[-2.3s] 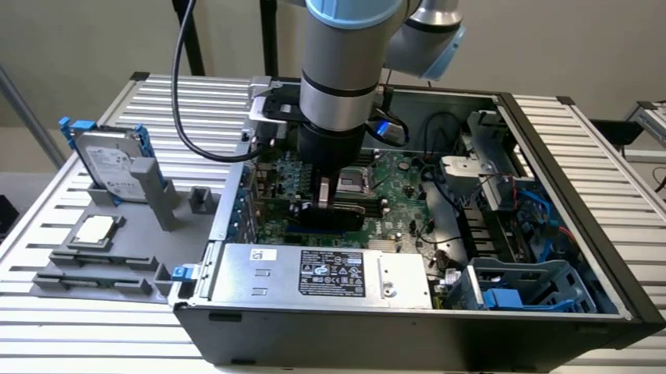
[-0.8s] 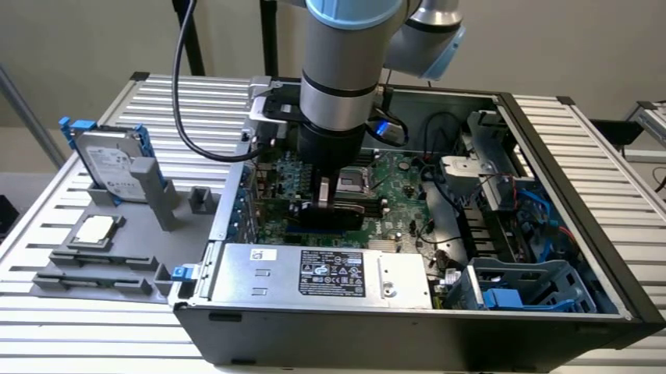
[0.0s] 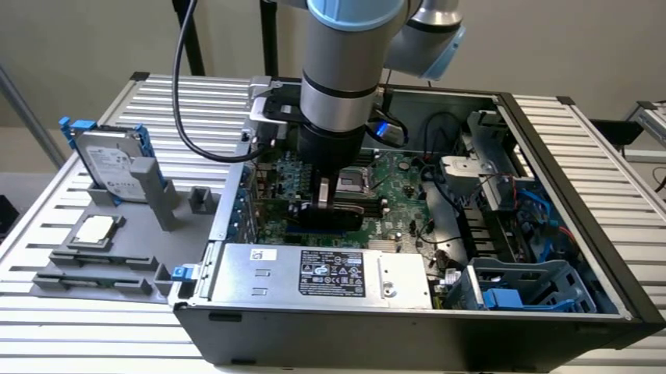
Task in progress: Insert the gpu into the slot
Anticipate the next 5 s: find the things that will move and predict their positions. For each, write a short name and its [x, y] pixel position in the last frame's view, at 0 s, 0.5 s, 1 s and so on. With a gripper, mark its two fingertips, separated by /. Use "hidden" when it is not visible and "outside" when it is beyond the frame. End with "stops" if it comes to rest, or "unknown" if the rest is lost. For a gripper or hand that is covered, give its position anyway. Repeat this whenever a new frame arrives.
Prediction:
gripper: [318, 205]/[317, 214] [317, 206]/[317, 215] [318, 207]/[317, 216] [318, 207]/[318, 216] [318, 208]/[318, 216] [318, 209]/[318, 218] [318, 210]/[317, 219] [318, 209]/[318, 219] [319, 199]/[318, 212] [319, 190]/[318, 203] [311, 194]/[311, 197]

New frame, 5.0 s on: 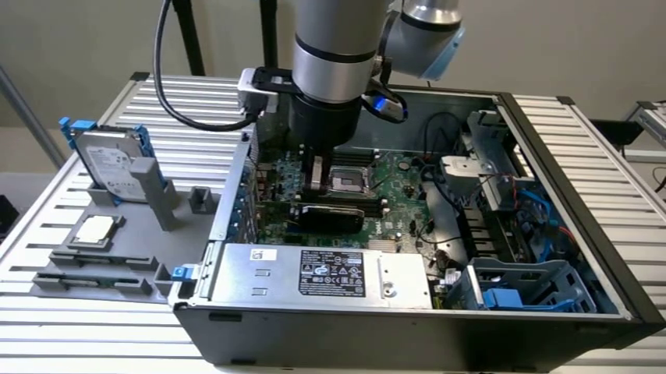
gripper: [311, 194]/[311, 197] [298, 194]/[298, 195] [285, 194]/[285, 194] [274, 193]/[274, 194] [269, 193]/[269, 193] [268, 192]/[268, 192] [266, 191]/[266, 192] stops

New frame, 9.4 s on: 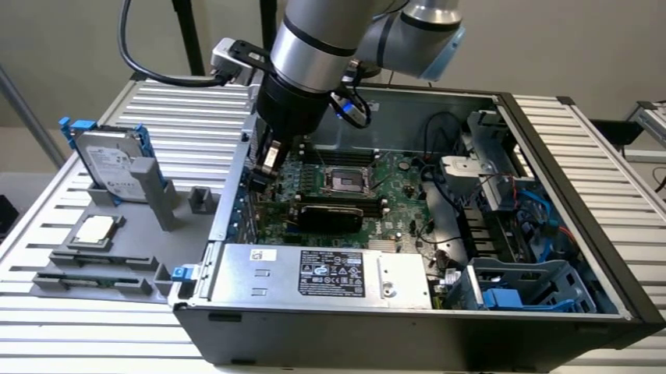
gripper: [258, 186]/[258, 187] [258, 186]/[258, 186] [259, 183]/[259, 183] [266, 184]/[266, 184] [278, 186]/[278, 186] [290, 188]/[290, 188] [299, 188]/[299, 188] [309, 186]/[309, 186] [320, 185]/[320, 185] stops

